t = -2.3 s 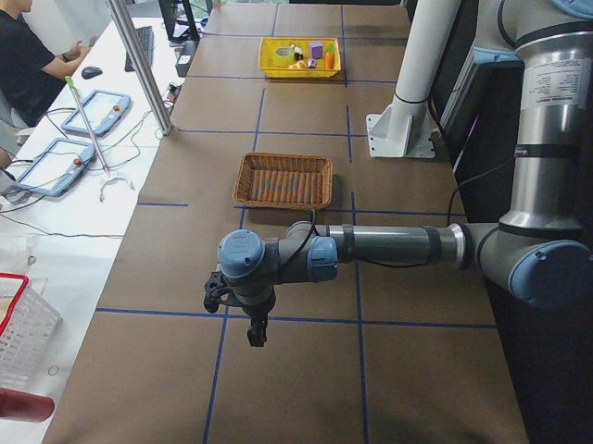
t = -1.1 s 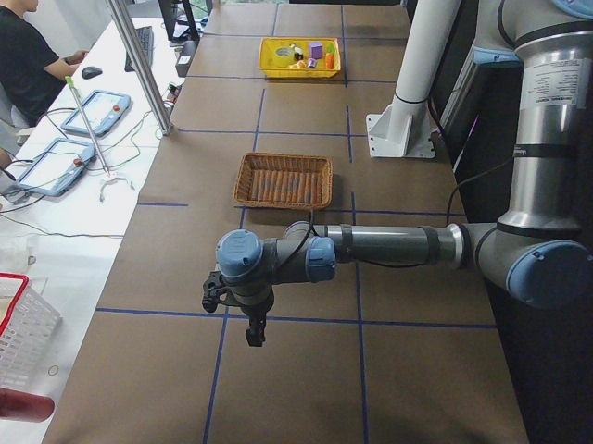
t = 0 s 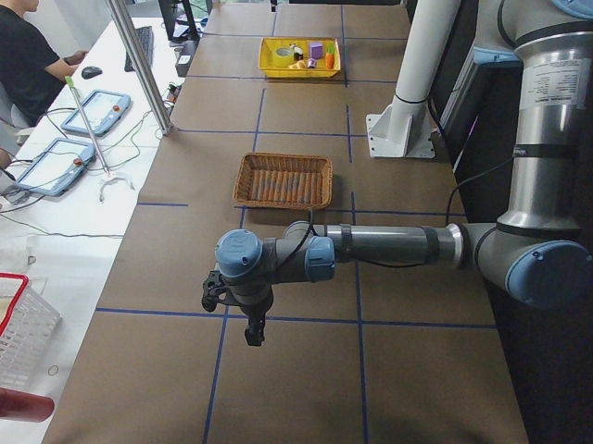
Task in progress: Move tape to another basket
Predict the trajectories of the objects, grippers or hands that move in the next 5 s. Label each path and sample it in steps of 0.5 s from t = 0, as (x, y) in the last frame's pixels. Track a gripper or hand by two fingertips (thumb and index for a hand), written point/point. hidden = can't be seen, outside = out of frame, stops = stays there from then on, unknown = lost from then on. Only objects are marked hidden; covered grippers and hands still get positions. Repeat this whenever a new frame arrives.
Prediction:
yellow tape roll: (284, 56) (284, 56) (284, 56) (284, 56) (284, 57) (284, 57) (279, 57) (273, 52) (267, 46) (265, 46) (268, 51)
hand on the left: (81, 50)/(85, 53) (81, 50)/(86, 52) (82, 50)/(87, 52) (84, 47)/(90, 49) (85, 46)/(91, 47) (84, 45)/(91, 46) (84, 41)/(90, 43) (84, 39)/(90, 42) (84, 39)/(90, 42) (85, 37)/(91, 40) (87, 36)/(93, 37)
hand on the right: (82, 60)/(87, 59) (82, 60)/(87, 59) (82, 60)/(87, 59) (82, 59)/(87, 58) (82, 58)/(88, 56) (83, 57)/(89, 54) (86, 49)/(91, 47) (87, 46)/(91, 45) (86, 44)/(91, 44) (87, 42)/(92, 42) (88, 40)/(94, 40)
robot's left gripper: (261, 338)/(267, 303) (259, 337)/(266, 303) (258, 337)/(265, 302) (258, 337)/(265, 303) (257, 338)/(264, 303) (249, 343)/(257, 308) (247, 342)/(256, 308) (246, 341)/(255, 307) (235, 327)/(245, 294) (223, 269)/(228, 240) (239, 198)/(239, 172)
robot's right gripper: (274, 13)/(275, 7) (272, 27)/(273, 20) (276, 44)/(275, 36) (280, 51)/(278, 42) (281, 55)/(280, 46) (280, 56)/(279, 50) (279, 54)/(279, 52) (275, 45)/(275, 43) (271, 40)/(271, 39) (266, 43)/(266, 42) (271, 56)/(272, 57)

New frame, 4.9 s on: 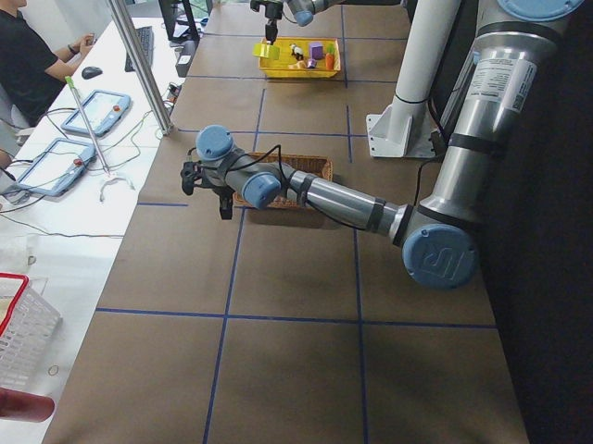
yellow tape roll: (266, 51) (274, 50) (281, 48) (297, 52) (317, 57) (326, 61) (331, 64) (334, 66) (334, 67) (331, 69) (325, 73)
robot's left gripper: (230, 217)/(231, 190) (260, 167)/(255, 143) (278, 135)/(268, 111) (296, 108)/(285, 84) (314, 83)/(301, 61) (324, 73)/(311, 51) (329, 70)/(316, 49) (330, 69)/(318, 48) (328, 65)/(320, 52) (325, 62)/(322, 56) (323, 60)/(320, 55)
robot's right gripper: (269, 51)/(270, 52) (277, 61)/(278, 63) (284, 55)/(286, 57) (302, 57)/(304, 60) (321, 63)/(323, 67) (332, 69)/(333, 73) (336, 72)/(337, 76) (336, 72)/(338, 76) (336, 72)/(337, 76) (335, 65)/(338, 77) (333, 60)/(338, 78)

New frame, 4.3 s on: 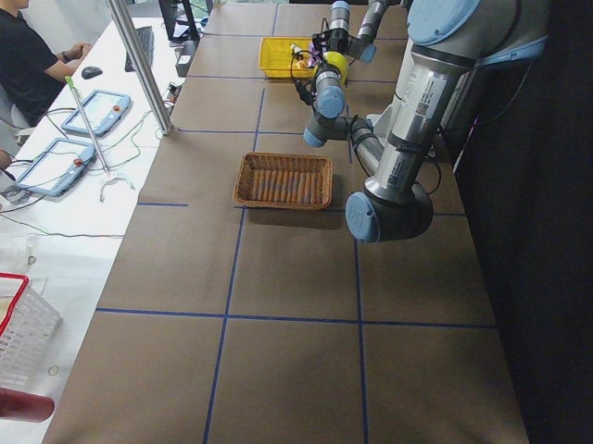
yellow tape roll: (334, 68) (327, 72) (321, 76) (310, 94) (297, 119) (287, 144) (277, 168) (279, 179) (281, 182) (284, 183) (285, 184)
robot's left gripper: (325, 62)/(322, 56) (325, 61)/(322, 56) (316, 65)/(313, 60) (303, 87)/(300, 81) (291, 108)/(290, 102) (285, 134)/(285, 128) (280, 160)/(281, 155) (281, 172)/(282, 166) (282, 177)/(285, 163) (283, 178)/(287, 155) (267, 207)/(274, 182)
robot's right gripper: (336, 69)/(338, 77) (334, 61)/(339, 78) (327, 58)/(332, 75) (305, 55)/(307, 67) (287, 59)/(289, 61) (277, 49)/(278, 43) (275, 30)/(273, 20) (277, 17)/(272, 6) (279, 14)/(274, 3) (282, 12)/(277, 1) (291, 5)/outside

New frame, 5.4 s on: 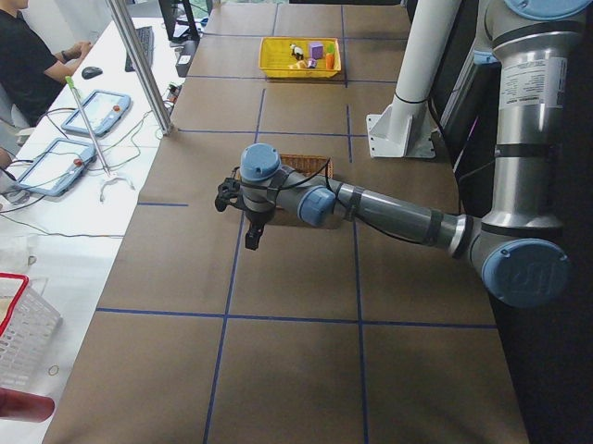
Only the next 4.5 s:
hand on the left: (84, 42)/(91, 43) (85, 42)/(91, 43) (85, 42)/(91, 43) (85, 42)/(91, 43) (85, 43)/(92, 43) (85, 43)/(92, 43) (85, 42)/(92, 43) (85, 42)/(92, 43) (89, 36)/(95, 38) (95, 26)/(100, 31)
hand on the right: (87, 45)/(92, 44) (87, 45)/(92, 44) (87, 45)/(92, 44) (88, 45)/(93, 44) (88, 46)/(93, 44) (88, 46)/(93, 44) (88, 46)/(93, 44) (88, 46)/(93, 44) (84, 48)/(90, 47) (77, 52)/(84, 54)
robot's left gripper: (255, 247)/(265, 220) (253, 295)/(264, 264) (263, 322)/(271, 289) (267, 330)/(273, 296) stops

